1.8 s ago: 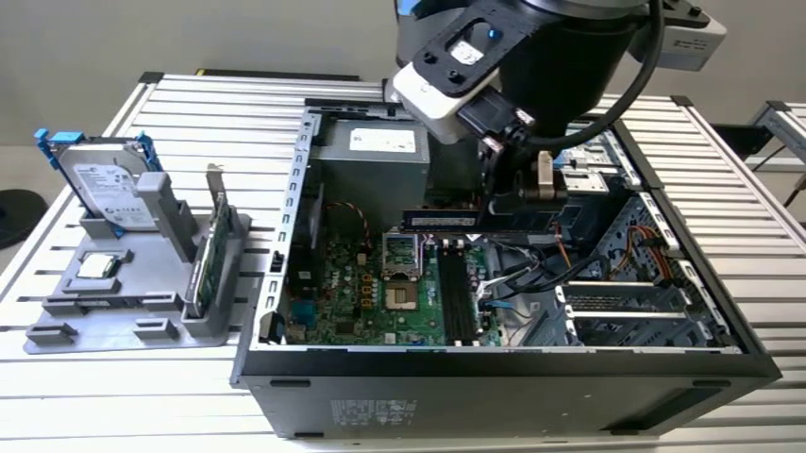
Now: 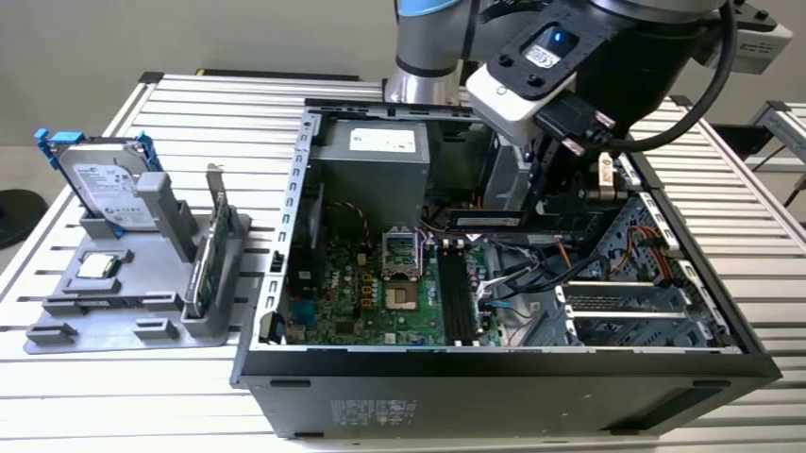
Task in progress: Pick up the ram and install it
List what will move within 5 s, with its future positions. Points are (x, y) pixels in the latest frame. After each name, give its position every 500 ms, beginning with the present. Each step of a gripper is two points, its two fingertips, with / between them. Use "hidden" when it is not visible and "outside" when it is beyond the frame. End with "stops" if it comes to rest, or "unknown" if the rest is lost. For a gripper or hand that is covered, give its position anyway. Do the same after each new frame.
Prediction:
RAM stick: (524, 220) (525, 219) (525, 218) (524, 214) (522, 208) (519, 201) (518, 196) (515, 192) stops
gripper: (532, 222)/(532, 222) (534, 221)/(534, 221) (533, 219)/(533, 219) (533, 216)/(533, 216) (531, 209)/(531, 209) (528, 202)/(528, 202) (527, 197)/(527, 197) (525, 193)/(525, 193) stops

